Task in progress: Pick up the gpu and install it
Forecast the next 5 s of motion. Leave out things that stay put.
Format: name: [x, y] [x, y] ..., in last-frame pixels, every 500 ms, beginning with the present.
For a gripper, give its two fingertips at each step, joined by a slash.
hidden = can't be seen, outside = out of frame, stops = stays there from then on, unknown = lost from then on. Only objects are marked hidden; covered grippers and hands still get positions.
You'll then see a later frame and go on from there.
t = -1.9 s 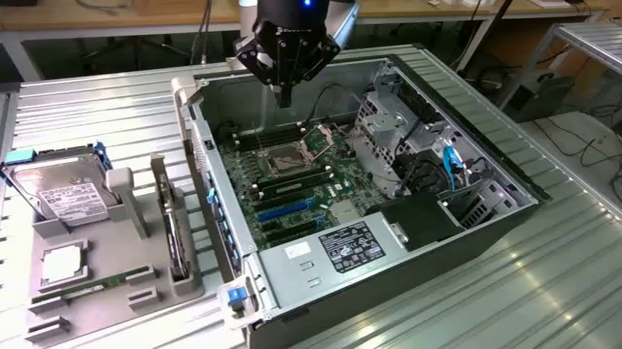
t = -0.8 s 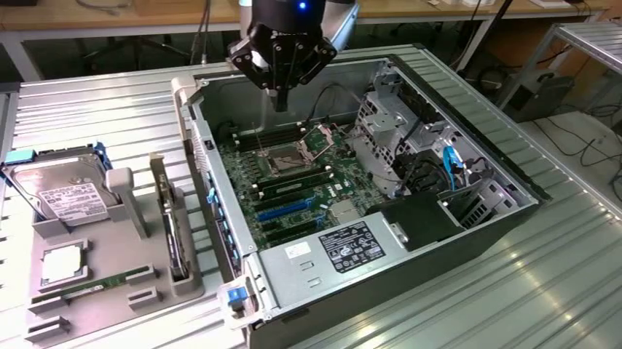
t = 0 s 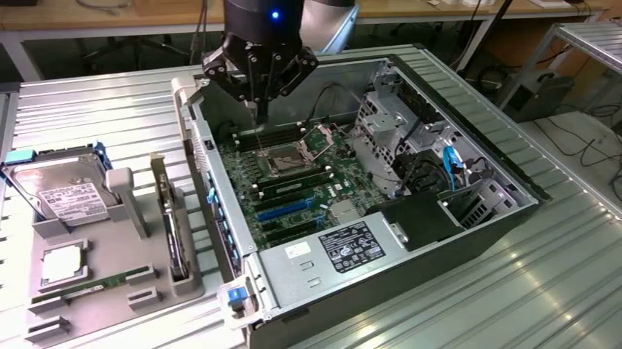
gripper: [317, 115]/[317, 116] [306, 120]/[306, 120] [291, 127]/[291, 127] [272, 135]/[272, 135] [251, 142]/[251, 142] [234, 148]/[233, 148] [224, 157]/[223, 157] stops

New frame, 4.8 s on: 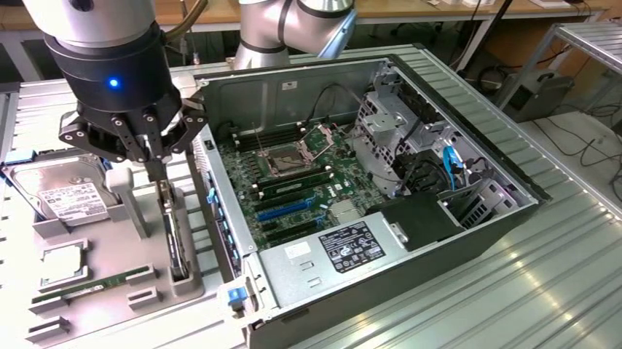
gripper: [225, 157]/[222, 158] [234, 157]/[213, 158] [236, 163]/[210, 165] [236, 171]/[211, 173] [233, 177]/[209, 179] [233, 182]/[209, 184] [234, 186]/[210, 188] [234, 190]/[211, 192] [234, 194]/[211, 197] [234, 198]/[211, 201] [234, 205]/[212, 207]

